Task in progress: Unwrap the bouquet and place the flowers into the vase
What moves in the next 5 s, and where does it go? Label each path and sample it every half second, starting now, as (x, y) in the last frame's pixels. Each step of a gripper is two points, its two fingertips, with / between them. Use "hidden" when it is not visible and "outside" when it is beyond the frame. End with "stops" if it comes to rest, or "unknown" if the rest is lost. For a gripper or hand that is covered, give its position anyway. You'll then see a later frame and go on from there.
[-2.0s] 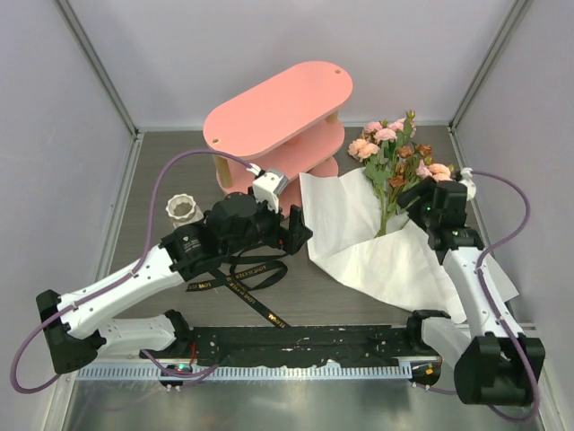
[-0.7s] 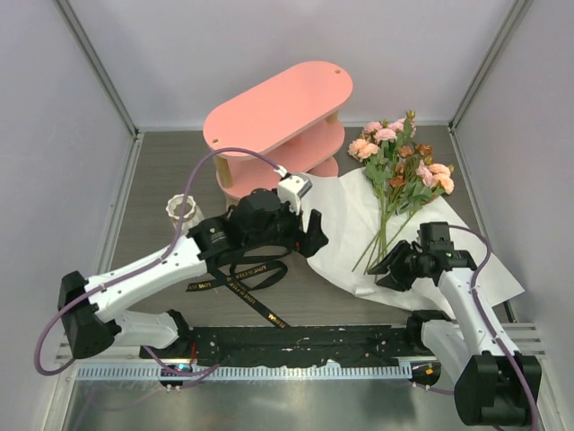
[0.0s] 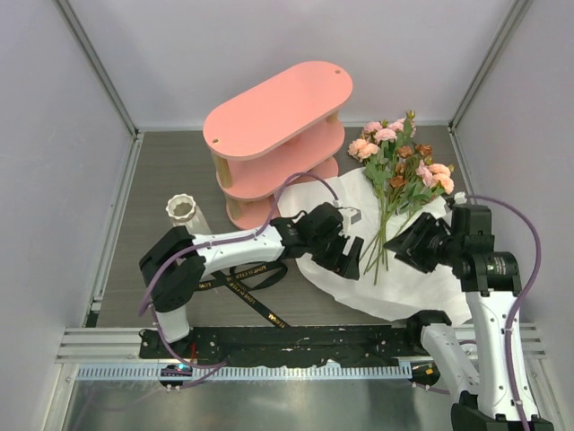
peach rose stem: (417, 204) (417, 204) (417, 204) (417, 204) (423, 199) (448, 173) (411, 160) (382, 157) (372, 172) (350, 168) (306, 154)
robot's left gripper: (337, 267)/(358, 277) (345, 296)/(364, 309) (337, 298)/(357, 313) (341, 247)/(363, 265) (331, 247)/(354, 264) (326, 242)/(349, 258) (319, 223)/(342, 236) (336, 192)/(346, 193) (358, 180)/(362, 180) (361, 173)/(364, 174) (356, 168)/(356, 168)
robot's right gripper: (386, 245)/(396, 254) (387, 235)/(397, 244) (392, 235)/(400, 244) (406, 221)/(414, 230) (410, 221)/(411, 221) (441, 190)/(441, 190) (409, 177)/(410, 177) (373, 204)/(373, 204) (365, 219)/(365, 219) (364, 222)/(364, 221) (361, 223)/(369, 215)

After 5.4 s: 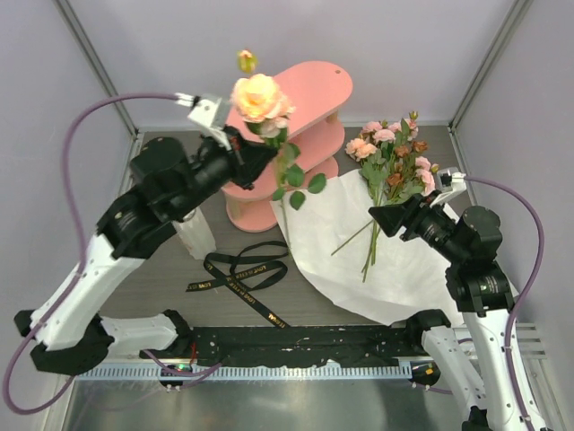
peach rose stem: (274, 144) (137, 117) (156, 95) (157, 102) (169, 134) (169, 152) (164, 164) (161, 171) stops
pink rose stem: (397, 196) (397, 196) (397, 196) (397, 196) (397, 196) (397, 196) (397, 196) (397, 196) (397, 196) (397, 196) (413, 169)
robot's left gripper: (274, 147)/(275, 148) (143, 122)/(145, 122) (154, 102)/(156, 102) (148, 105)/(150, 105) (172, 142)/(173, 142) (153, 156)/(157, 155) (136, 176)/(176, 159) (180, 157)/(219, 160) (246, 190)/(274, 205) (247, 191)/(274, 206) (250, 192)/(277, 206)
robot's right gripper: (371, 208)/(385, 206) (371, 209)/(386, 209) (371, 212)/(385, 212) (370, 213)/(384, 213) (370, 215)/(384, 215) (369, 218)/(383, 219) (367, 218)/(381, 220) (379, 215)/(391, 222) (376, 210)/(383, 216) (382, 210)/(386, 214) (383, 210)/(384, 211)

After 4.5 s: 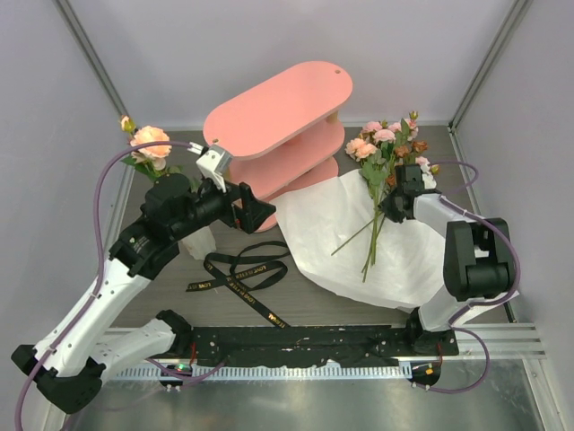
pink rose stem: (397, 196) (414, 169) (430, 142) (363, 139) (337, 145) (338, 148) (341, 149) (311, 148) (225, 135) (154, 115) (147, 119)
robot's left gripper: (247, 191)/(274, 206) (250, 192)/(277, 206) (259, 194)/(285, 206) (286, 186)/(302, 194) (314, 163)/(322, 161) (333, 152)/(336, 152) (335, 152)/(337, 152) (328, 154)/(329, 155) (221, 144)/(222, 145) (151, 115)/(153, 115) (149, 118)/(150, 118)
robot's right gripper: (382, 210)/(386, 214) (383, 210)/(384, 211) (412, 167)/(413, 168) (351, 180)/(353, 179) (341, 198)/(341, 197) (337, 203)/(338, 202) (335, 205)/(336, 203) (334, 203)/(346, 189) (354, 190)/(373, 181) stops

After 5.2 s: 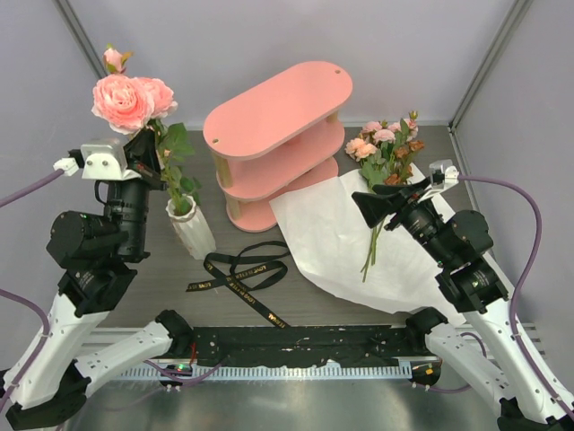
pink rose stem: (151, 127) (160, 162) (171, 185) (177, 188) (181, 189) (181, 189) (181, 193) stops
robot's left gripper: (152, 128)/(153, 128) (155, 161)/(157, 161) (167, 185)/(168, 185) (141, 196)/(178, 180) (102, 177)/(139, 167) (242, 137)/(272, 164) (295, 201)/(308, 225) (295, 205)/(307, 230) (297, 207)/(309, 231) (306, 202)/(322, 220) (314, 204)/(331, 214)
robot's right gripper: (353, 193)/(372, 185) (350, 197)/(369, 190) (349, 199)/(368, 192) (350, 200)/(368, 194) (345, 198)/(364, 195) (371, 202)/(390, 211) (378, 216)/(383, 218) (376, 217)/(379, 219) (379, 216)/(380, 216) (390, 192)/(390, 192) (375, 195)/(381, 198)

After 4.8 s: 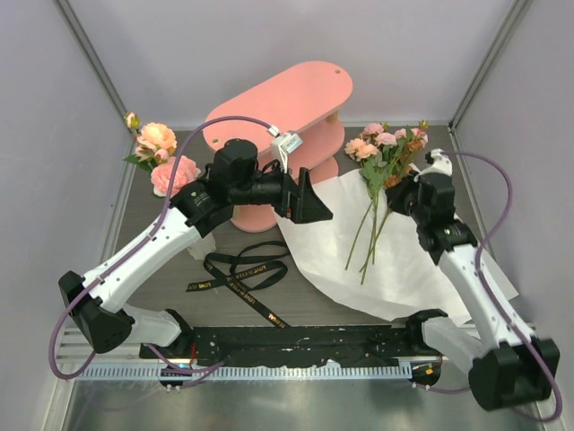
long pink rose stem: (389, 178) (389, 178) (389, 178) (405, 149) (417, 107) (387, 118) (374, 122) (362, 126) (357, 127) (347, 124) (271, 106)
robot's left gripper: (314, 204)/(332, 215) (306, 205)/(324, 218) (304, 208)/(322, 222) (303, 210)/(321, 225) (308, 210)/(327, 222) (341, 177)/(356, 180) (360, 150)/(374, 154) (347, 166)/(366, 172) (349, 155)/(364, 159) (358, 158)/(359, 158) (288, 145)/(289, 146)
robot's right gripper: (387, 191)/(388, 191) (363, 208)/(372, 212) (364, 204)/(371, 207) (372, 199)/(373, 199) (389, 164)/(389, 164) (356, 199)/(356, 198) (352, 201)/(353, 201) (352, 205)/(353, 205) (352, 206)/(353, 206) (351, 209)/(352, 208) (376, 197)/(398, 193)

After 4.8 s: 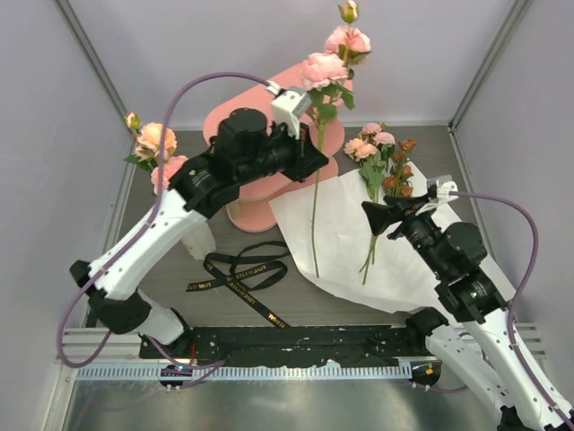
peach rose stem: (162, 168) (162, 168) (162, 168) (162, 168) (162, 168) (164, 168) (169, 168) (173, 169) stops
pink rose stem: (181, 195) (181, 195) (177, 190) (179, 191) (180, 191) (184, 191) (187, 190) (190, 190) stops
long pink rose stem: (329, 115) (141, 86) (56, 94) (76, 88) (62, 88) (108, 93) (134, 112) (146, 132) (151, 145) (153, 157) (159, 169)
robot's left gripper: (325, 158)/(326, 159) (188, 129)/(189, 129) (96, 125)/(98, 125) (119, 127)/(121, 127) (107, 115)/(109, 115) (137, 129)/(139, 129) (164, 158)/(166, 158) (160, 168)/(161, 167) (154, 181)/(165, 178) (121, 186)/(165, 172) (124, 160)/(166, 171)
robot's right gripper: (364, 202)/(384, 196) (372, 196)/(394, 192) (370, 195)/(391, 192) (370, 196)/(391, 193) (368, 196)/(390, 193) (367, 198)/(388, 195) (366, 200)/(386, 197) (363, 200)/(384, 198) (361, 202)/(382, 199) (359, 202)/(379, 199) (351, 206)/(371, 205)

